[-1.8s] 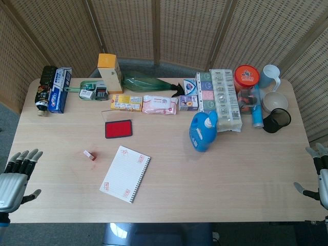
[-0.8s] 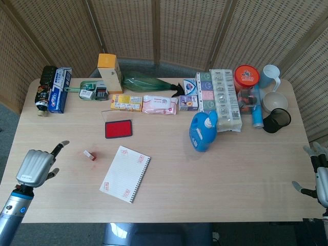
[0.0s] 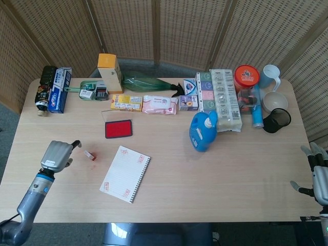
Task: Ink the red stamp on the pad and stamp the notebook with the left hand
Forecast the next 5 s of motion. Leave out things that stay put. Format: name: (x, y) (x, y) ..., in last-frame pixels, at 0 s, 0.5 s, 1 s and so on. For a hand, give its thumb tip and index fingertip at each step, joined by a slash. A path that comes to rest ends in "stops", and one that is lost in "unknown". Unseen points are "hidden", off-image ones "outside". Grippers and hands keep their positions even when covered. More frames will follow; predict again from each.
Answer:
small red and white stamp: (90, 155) (90, 155) (90, 155) (90, 155) (92, 155) (93, 150) (97, 137) (105, 131) hidden hidden (110, 127)
left robot hand: (72, 160)/(80, 146) (79, 158)/(86, 148) (83, 156)/(89, 149) (86, 155)/(91, 150) (88, 155)/(91, 151) (89, 150)/(92, 146) (94, 137)/(97, 133) (102, 131)/(105, 127) (106, 129)/(110, 126) (107, 130)/(111, 126) (106, 127)/(109, 124)
right robot hand: (291, 181)/(301, 147) (291, 182)/(301, 147) (291, 182)/(301, 147) (292, 182)/(302, 147) (292, 182)/(303, 147) (293, 182)/(303, 147) (293, 181)/(305, 147) stops

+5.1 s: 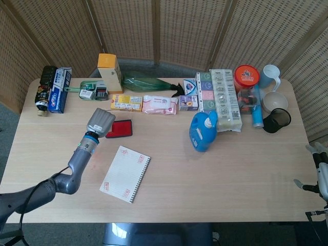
small red and white stamp: (110, 127) (120, 151) hidden hidden hidden hidden hidden hidden (91, 154) (92, 157) (95, 158)
left robot hand: (106, 127)/(109, 123) (117, 151)/(122, 148) (119, 165)/(124, 162) (120, 171)/(125, 168) (122, 172)/(127, 169) (123, 172)/(128, 169) (122, 169)/(126, 167) (107, 155)/(112, 152) (92, 154)/(97, 150) (90, 156)/(95, 152) (92, 157)/(97, 153)

